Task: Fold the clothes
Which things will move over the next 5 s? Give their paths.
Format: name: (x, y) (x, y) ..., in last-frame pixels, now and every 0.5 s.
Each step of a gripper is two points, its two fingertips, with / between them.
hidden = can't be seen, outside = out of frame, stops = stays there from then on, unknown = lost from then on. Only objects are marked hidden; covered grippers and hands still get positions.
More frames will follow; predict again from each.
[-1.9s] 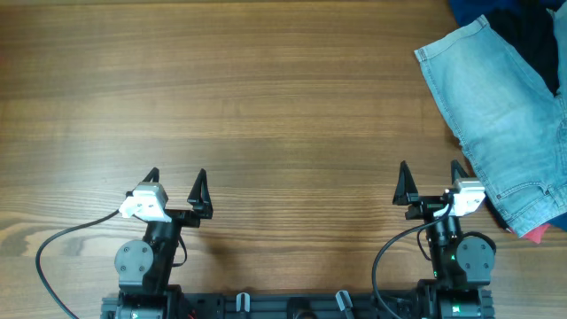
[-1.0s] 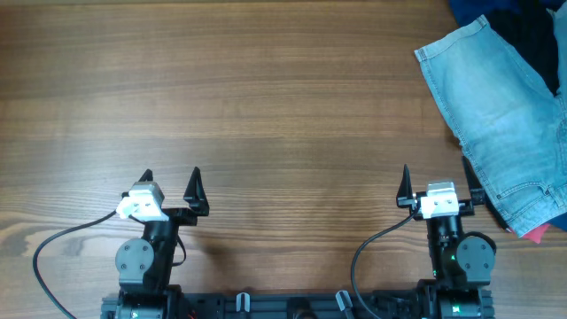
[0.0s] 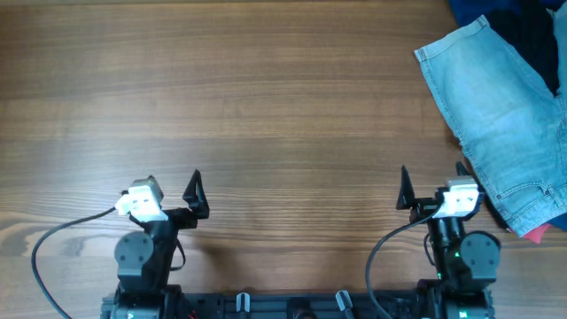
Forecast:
light blue denim shorts: (505, 124) (505, 124) (505, 124) (505, 126) (446, 118) (354, 107) (310, 108) (298, 115) (246, 145) (229, 161) (240, 162)
robot's left gripper: (152, 177)/(195, 172) (155, 167)/(200, 156) (161, 159)/(206, 149) (161, 158)/(206, 149) (160, 157)/(205, 148) (160, 156)/(205, 147) (180, 138)/(218, 126) (214, 118)/(229, 111) (153, 167)/(153, 167) (159, 141)/(159, 141) (157, 141)/(157, 141)
robot's right gripper: (405, 167)/(456, 163) (398, 137)/(445, 132) (448, 115)/(494, 123) (472, 136)/(478, 136) (477, 82)/(478, 82) (296, 61)/(334, 49) (370, 105)/(420, 104) (373, 116)/(423, 115) (361, 117)/(409, 107) (350, 107)/(391, 108) (356, 106)/(368, 108)

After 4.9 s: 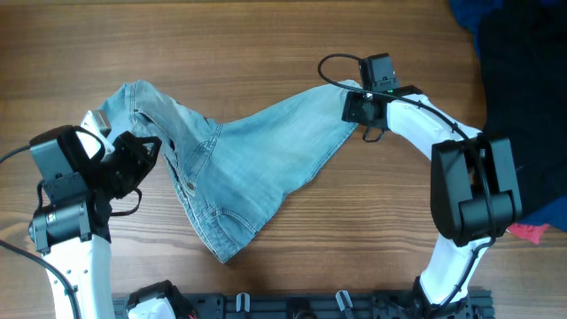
light blue denim shorts: (229, 161) (285, 164) (329, 143) (365, 106) (315, 113) (265, 119) (255, 121) (267, 122) (276, 122) stops
robot's left gripper: (157, 141)/(157, 141) (172, 128)/(172, 128) (259, 115)/(259, 115) (410, 32)/(410, 32) (194, 68)/(194, 68) (164, 110)/(165, 110) (150, 104)/(150, 103) (147, 91)/(148, 91) (146, 119)/(170, 105) (197, 152)/(204, 149) (199, 168)/(206, 164)
robot's right gripper: (350, 109)/(376, 115) (434, 147)/(435, 147) (417, 123)/(445, 133) (494, 119)/(520, 146) (486, 118)/(517, 143) (324, 100)/(355, 99) (302, 86)/(320, 91) (378, 47)/(378, 48) (391, 82)/(426, 95) (369, 80)/(391, 98) (372, 72)/(387, 89)

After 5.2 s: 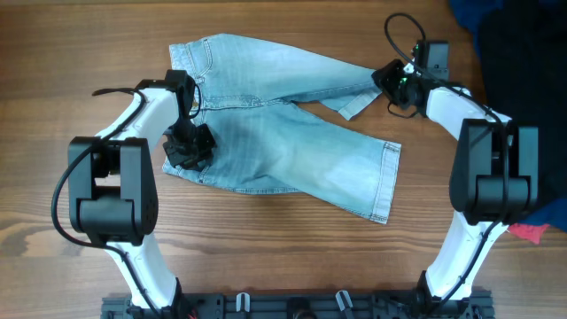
light blue denim shorts: (276, 121) (285, 124) (285, 124) (287, 125) (289, 142) (291, 149) (296, 142) (296, 142) (297, 139) (297, 139) (302, 137)
robot's left gripper: (198, 168)/(206, 164) (199, 168)/(206, 165) (199, 168)/(206, 165) (199, 168)/(206, 165) (201, 168)/(207, 165) (209, 187)/(210, 187) (177, 163)/(201, 147) (170, 169)/(197, 151) stops
robot's right gripper: (375, 75)/(382, 82) (388, 45)/(409, 51) (378, 45)/(404, 52) (386, 66)/(387, 66) (420, 98)/(451, 107) (385, 90)/(416, 98) (378, 118)/(421, 131) (363, 191)/(380, 201) (401, 150)/(413, 158) (379, 178)/(400, 186) (396, 157)/(411, 167)

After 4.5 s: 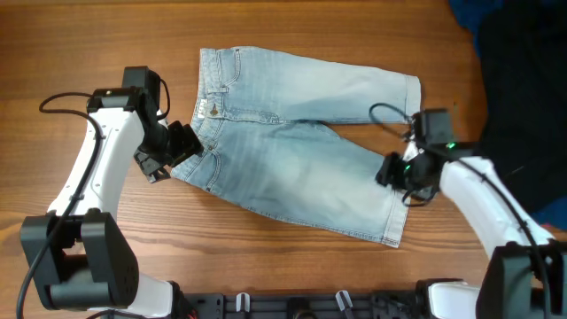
light blue denim shorts: (297, 139) (302, 137) (307, 136) (310, 135) (309, 136) (308, 138) (307, 138) (301, 146) (296, 142) (282, 139) (280, 139)
robot's left gripper: (169, 172)/(197, 154) (169, 173)/(198, 154) (170, 188)/(200, 168) (204, 184)/(206, 183) (206, 176)/(206, 176) (204, 184)/(204, 183) (203, 184)/(204, 183) (200, 200)/(201, 200) (178, 166)/(179, 166) (176, 148)/(176, 147) (150, 150)/(177, 119)
robot's right gripper: (379, 178)/(400, 186) (396, 157)/(411, 167) (420, 112)/(450, 126) (404, 160)/(441, 182) (379, 211)/(405, 238) (389, 207)/(401, 234) (412, 216)/(416, 226) (429, 199)/(429, 200) (436, 119)/(437, 120) (400, 96)/(401, 96) (385, 73)/(413, 89)

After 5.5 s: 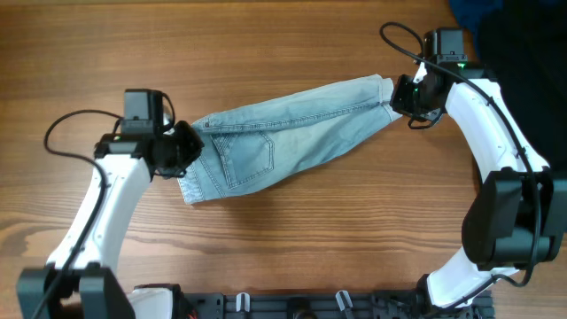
light blue denim shorts: (280, 139) (281, 139) (279, 141) (275, 152) (275, 152) (273, 152) stops
robot's left gripper: (195, 147)/(196, 147) (194, 156)/(196, 154) (194, 155)/(196, 152) (188, 141)/(189, 140) (184, 144)/(189, 141) (183, 145)/(188, 141) (183, 145)/(188, 141) (182, 150)/(188, 146) (183, 162)/(185, 161) (189, 140)/(189, 140) (282, 149)/(283, 149)
robot's right gripper: (395, 105)/(403, 108) (391, 98)/(410, 105) (390, 109)/(391, 109) (399, 158)/(401, 159) (388, 141)/(400, 144) (371, 151)/(371, 151) (376, 102)/(395, 110) (373, 157)/(373, 157) (380, 92)/(382, 92) (395, 120)/(396, 120) (370, 155)/(371, 155)

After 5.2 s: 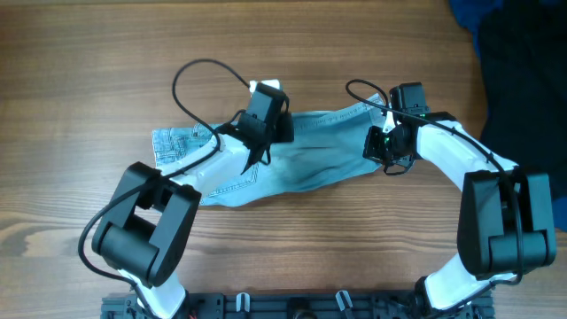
light blue denim shorts: (270, 155) (270, 155) (270, 154) (271, 154) (275, 155) (279, 156) (302, 152) (320, 148) (315, 143) (310, 138) (307, 136)
robot's left gripper: (277, 119)/(282, 119) (286, 129)/(286, 129) (289, 110)/(289, 110) (191, 96)/(192, 96) (174, 131)/(179, 128) (167, 185)/(190, 169) (167, 182)/(191, 165) (189, 167)/(220, 144) (212, 159)/(228, 146) (218, 156)/(218, 155) (190, 136)/(191, 136)
robot's right gripper: (370, 155)/(371, 155) (371, 156)/(371, 156) (371, 157)/(371, 157) (371, 159)/(372, 159) (370, 158)/(371, 159) (381, 140)/(403, 144) (382, 141)/(383, 141) (425, 140)/(426, 140) (425, 142)/(426, 142) (425, 144)/(426, 144) (441, 126)/(451, 132)

